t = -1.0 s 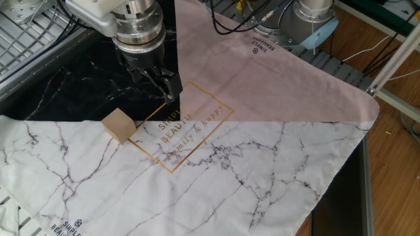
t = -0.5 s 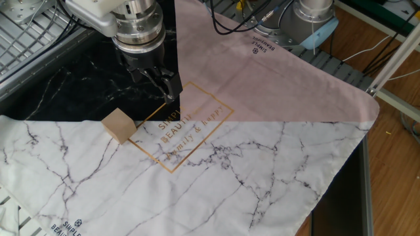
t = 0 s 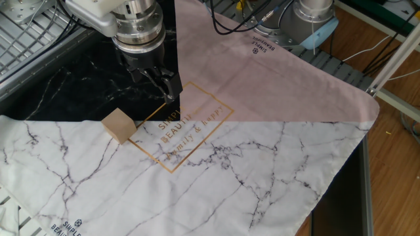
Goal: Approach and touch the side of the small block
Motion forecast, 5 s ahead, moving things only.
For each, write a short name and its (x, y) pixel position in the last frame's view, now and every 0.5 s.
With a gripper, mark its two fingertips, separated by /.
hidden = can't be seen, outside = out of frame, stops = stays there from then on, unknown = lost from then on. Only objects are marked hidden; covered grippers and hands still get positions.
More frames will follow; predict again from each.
gripper: (167, 97)/(138, 78) (147, 94)/(147, 94) (121, 105)/(121, 105) (128, 100)/(128, 100) (132, 95)/(131, 95) (132, 96)/(132, 95) (132, 97)/(132, 97) (140, 97)/(140, 97) (149, 95)/(149, 94) (140, 106)/(140, 105) (130, 110)/(129, 110)

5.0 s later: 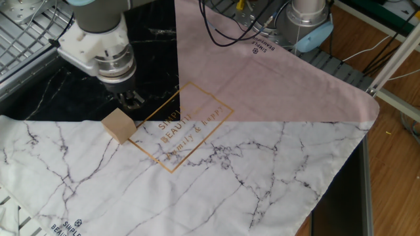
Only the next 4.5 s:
gripper: (130, 109)/(130, 109) (128, 113)/(127, 113) (128, 116)/(128, 116) (127, 116)/(127, 116) (124, 116)/(124, 115) (121, 115)/(121, 115) (120, 114)/(120, 114) (119, 114)/(119, 114) (120, 114)/(120, 113) (135, 111)/(135, 111)

